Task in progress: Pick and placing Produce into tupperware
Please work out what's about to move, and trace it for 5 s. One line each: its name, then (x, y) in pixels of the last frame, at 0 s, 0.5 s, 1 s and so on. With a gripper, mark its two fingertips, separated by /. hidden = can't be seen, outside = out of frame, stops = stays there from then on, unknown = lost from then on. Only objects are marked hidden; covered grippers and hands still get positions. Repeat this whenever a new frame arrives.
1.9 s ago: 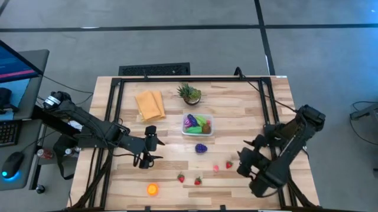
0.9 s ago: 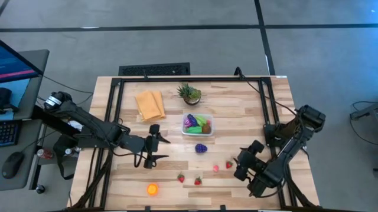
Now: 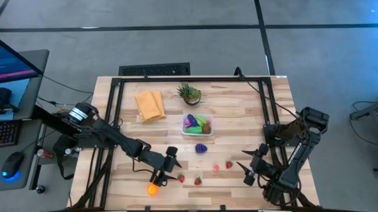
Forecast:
red strawberry: (181, 178) (181, 178) (181, 178) (181, 178) (181, 178) (182, 177) (183, 168) (185, 150) (187, 131) (187, 125) (187, 126)
robot's left gripper: (182, 168)/(177, 178) (183, 168)/(179, 178) (184, 169)/(178, 178) (187, 172)/(180, 181) (187, 173)/(180, 181) (185, 175)/(181, 180) (187, 171)/(183, 176) (191, 146)/(189, 152) (189, 123)/(188, 128) stops

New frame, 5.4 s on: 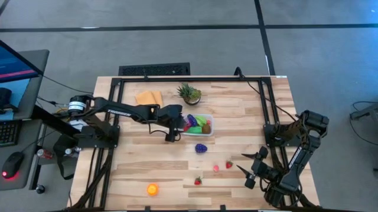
red strawberry: (229, 164) (229, 164) (229, 164) (229, 164) (229, 164) (229, 164) (229, 164) (230, 162) (229, 161) (226, 148) (222, 128)
robot's left gripper: (186, 123)/(184, 131) (173, 130)/(171, 138) (162, 142)/(162, 151) (157, 148)/(157, 157) (144, 159)/(146, 169) stops
robot's right gripper: (237, 165)/(242, 154) (237, 165)/(241, 155) (234, 166)/(239, 156) (229, 168)/(233, 159) (228, 168)/(232, 159) (226, 167)/(231, 158) (226, 166)/(230, 158) (227, 164)/(230, 158) (226, 162)/(229, 157) (224, 151)/(226, 146) (220, 128)/(223, 123)

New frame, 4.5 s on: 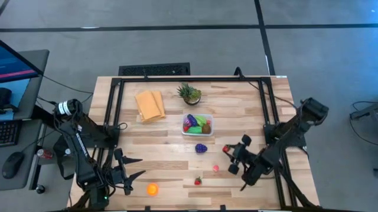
red strawberry: (226, 148) (222, 128) (217, 117) (210, 115) (209, 117) (209, 120) stops
robot's left gripper: (143, 160)/(145, 170) (143, 160)/(145, 170) (143, 160)/(145, 170) (143, 160)/(145, 170) (143, 160)/(145, 170) (143, 160)/(145, 170) (144, 160)/(146, 170) (145, 169)/(146, 180) (152, 174)/(152, 185) (155, 182)/(154, 194) (155, 182)/(155, 193)
robot's right gripper: (224, 151)/(226, 146) (220, 128)/(223, 123) (215, 118)/(217, 113) (206, 117)/(208, 112) (204, 119)/(206, 114) (204, 122)/(207, 114) (207, 121)/(209, 112) (215, 149)/(214, 138) (225, 171)/(222, 160) (231, 176)/(228, 164) (231, 176)/(228, 164)

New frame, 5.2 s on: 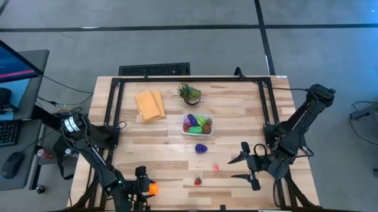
orange: (152, 189) (152, 189) (152, 188) (152, 187) (152, 187) (152, 186) (153, 184) (153, 182) (156, 174) (160, 166) (169, 154)
robot's left gripper: (155, 183)/(155, 194) (155, 184)/(155, 195) (155, 182)/(155, 193) (155, 179)/(155, 193) (155, 179)/(155, 192) (156, 178)/(156, 190) (157, 176)/(158, 188) (157, 177)/(158, 187) (158, 176)/(158, 186) (164, 164)/(165, 174) (174, 147)/(175, 157)

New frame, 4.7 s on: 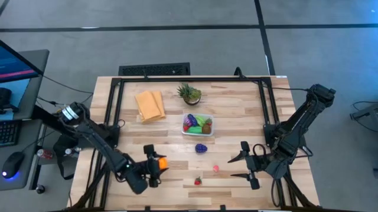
orange: (161, 163) (174, 149) (185, 134) (190, 123) (195, 121) (199, 120) (201, 120) (201, 120) (202, 121) stops
robot's left gripper: (167, 156)/(168, 167) (179, 142)/(180, 152) (190, 129)/(191, 138) (195, 117)/(195, 127) (201, 117)/(200, 126) (206, 116)/(205, 125) (208, 117)/(207, 126) (207, 117)/(206, 126) (207, 120)/(206, 128) (208, 120)/(206, 128) (210, 121)/(209, 129)

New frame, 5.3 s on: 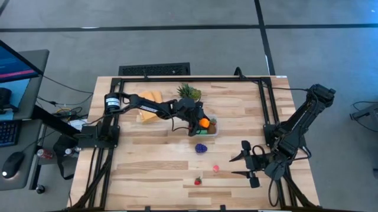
robot's left gripper: (210, 121)/(208, 129) (211, 119)/(209, 130) (213, 117)/(210, 129) (203, 136)/(193, 148) (183, 172)/(170, 181) (182, 158)/(177, 173) (171, 143)/(174, 157) (161, 142)/(167, 154) (172, 156)/(172, 172) (172, 150)/(173, 165) (172, 150)/(173, 164)
robot's right gripper: (232, 172)/(230, 162) (232, 172)/(230, 162) (232, 172)/(230, 162) (230, 168)/(229, 159) (224, 163)/(224, 154) (223, 162)/(224, 153) (224, 161)/(225, 152) (225, 164)/(228, 155) (224, 169)/(227, 161) (220, 174)/(222, 166) (215, 172)/(217, 165)

